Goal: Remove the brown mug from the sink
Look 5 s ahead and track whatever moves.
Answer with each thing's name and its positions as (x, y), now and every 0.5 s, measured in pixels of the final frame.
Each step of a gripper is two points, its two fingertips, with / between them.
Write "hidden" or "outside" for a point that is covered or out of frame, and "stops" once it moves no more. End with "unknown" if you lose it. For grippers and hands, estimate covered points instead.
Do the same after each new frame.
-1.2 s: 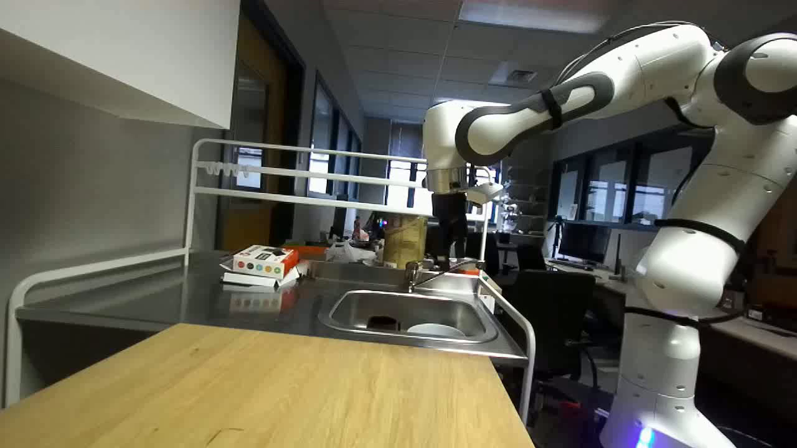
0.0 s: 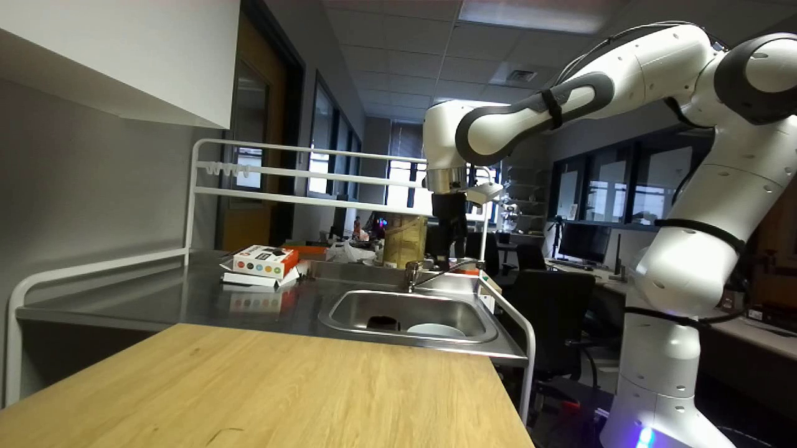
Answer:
brown mug: (382, 335) (382, 335) (382, 335) (382, 335) (382, 335) (382, 335) (382, 335) (382, 335) (382, 333) (380, 326) (378, 319)
gripper: (459, 256)/(445, 268) (459, 256)/(445, 268) (458, 257)/(444, 269) (435, 266)/(418, 276) (411, 278)/(390, 285) (394, 290)/(372, 297) (380, 305)/(356, 311) (378, 318)/(354, 324) (373, 325)/(358, 329) (367, 327)/(364, 328) (366, 325)/(364, 326)

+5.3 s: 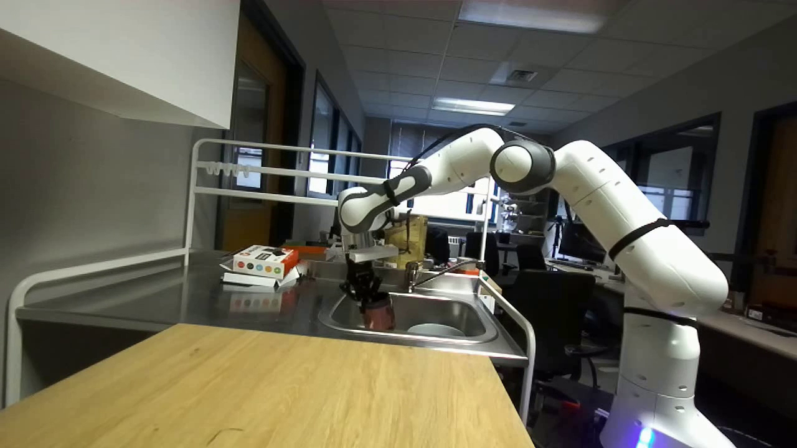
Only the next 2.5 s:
brown mug: (377, 315) (366, 291) (355, 266) (331, 271) (319, 278) (318, 285)
gripper: (367, 311)/(364, 311) (360, 265)/(357, 265) (346, 257)/(343, 258) (319, 263)/(317, 263) (311, 271)/(308, 271) (319, 275)/(308, 276)

